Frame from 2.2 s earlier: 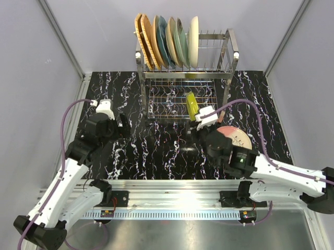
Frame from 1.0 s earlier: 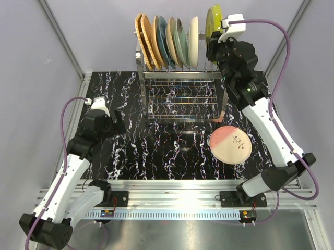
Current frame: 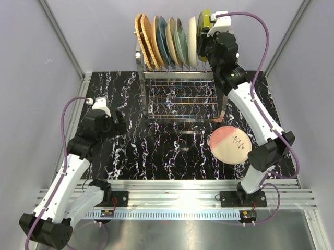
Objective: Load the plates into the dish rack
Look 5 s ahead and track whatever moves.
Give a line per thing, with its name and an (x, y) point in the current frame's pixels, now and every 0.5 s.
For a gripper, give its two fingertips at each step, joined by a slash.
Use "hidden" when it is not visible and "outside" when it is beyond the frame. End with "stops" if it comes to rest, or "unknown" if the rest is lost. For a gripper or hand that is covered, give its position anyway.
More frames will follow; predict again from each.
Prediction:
lime green dotted plate: (204, 35) (203, 38) (202, 41) (200, 43) stops
pink and cream plate with twig pattern: (230, 145) (230, 145) (230, 145) (230, 145) (230, 145) (230, 145) (230, 145) (230, 145) (230, 145) (226, 146) (217, 148)
robot's right gripper: (199, 37)/(203, 37) (198, 41)/(202, 41) (198, 42)/(202, 42) (196, 38)/(206, 38) (199, 32)/(213, 32) (218, 57)/(230, 58) (218, 120)/(225, 122) (210, 138)/(215, 140) (207, 142)/(213, 143) (206, 142)/(207, 143) (189, 149)/(190, 149)

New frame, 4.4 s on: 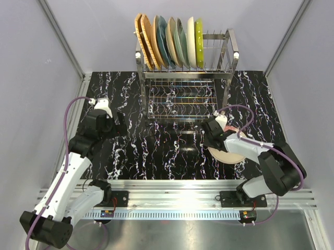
pink and cream plate with twig pattern: (228, 145) (219, 148) (210, 150) (202, 153) (202, 153) (203, 153) (203, 153) (202, 155) (195, 155) (190, 156) (186, 155)
robot's left gripper: (107, 128)/(126, 126) (107, 128)/(126, 126) (116, 129)/(134, 127) (141, 145)/(154, 142) (143, 146)/(158, 143) (136, 146)/(151, 142) (137, 147)/(152, 143) (141, 147)/(155, 142) (151, 147)/(163, 142) (160, 149)/(172, 144) (172, 153)/(180, 148)
robot's right gripper: (207, 142)/(209, 143) (194, 145)/(194, 145) (183, 154)/(183, 154) (180, 158)/(180, 158) (183, 156)/(189, 155) (180, 158)/(185, 157) (183, 156)/(184, 156) (182, 160)/(182, 159) (174, 158)/(174, 158) (170, 159)/(170, 159) (167, 158)/(167, 158)

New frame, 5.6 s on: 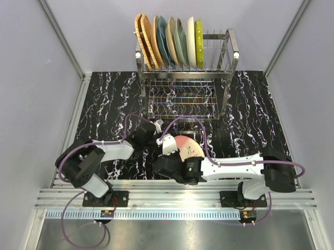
pink and cream plate with twig pattern: (186, 154) (187, 153) (187, 151) (188, 150) (188, 150) (188, 149) (181, 148) (174, 146) (183, 128) (196, 89) (214, 56)
robot's left gripper: (178, 151)/(180, 150) (179, 150)/(181, 149) (178, 149)/(179, 148) (178, 148)/(180, 147) (173, 152)/(185, 146) (170, 144)/(183, 139) (156, 131)/(170, 128) (126, 119)/(145, 118) (107, 123)/(128, 123) stops
robot's right gripper: (167, 159)/(168, 159) (165, 163)/(176, 158) (175, 165)/(186, 160) (180, 163)/(185, 160) (183, 161)/(187, 159) (185, 160)/(188, 159) (179, 159)/(181, 158) (174, 151)/(176, 150) (183, 129)/(186, 128) (198, 91)/(201, 91) (217, 57)/(220, 56)

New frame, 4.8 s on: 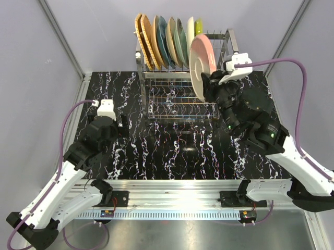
pink and cream plate with twig pattern: (203, 68) (217, 46) (219, 33) (216, 28) (211, 34) (210, 39) (210, 40) (209, 40) (206, 41) stops
robot's right gripper: (204, 72)/(207, 71) (228, 37)/(232, 37) (221, 34)/(224, 33) (216, 20)/(219, 20) (206, 28)/(209, 27) (207, 33)/(210, 33) (209, 32)/(212, 32) (207, 29)/(214, 28) (207, 25)/(217, 25) (207, 25)/(219, 25) (216, 63)/(235, 63)

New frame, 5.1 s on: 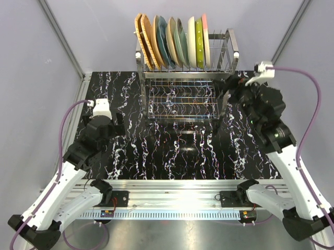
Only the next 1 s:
robot's left gripper: (99, 123)/(120, 122) (93, 124)/(115, 121) (92, 124)/(113, 121)
robot's right gripper: (215, 80)/(234, 80) (218, 120)/(235, 124) (218, 123)/(234, 130)

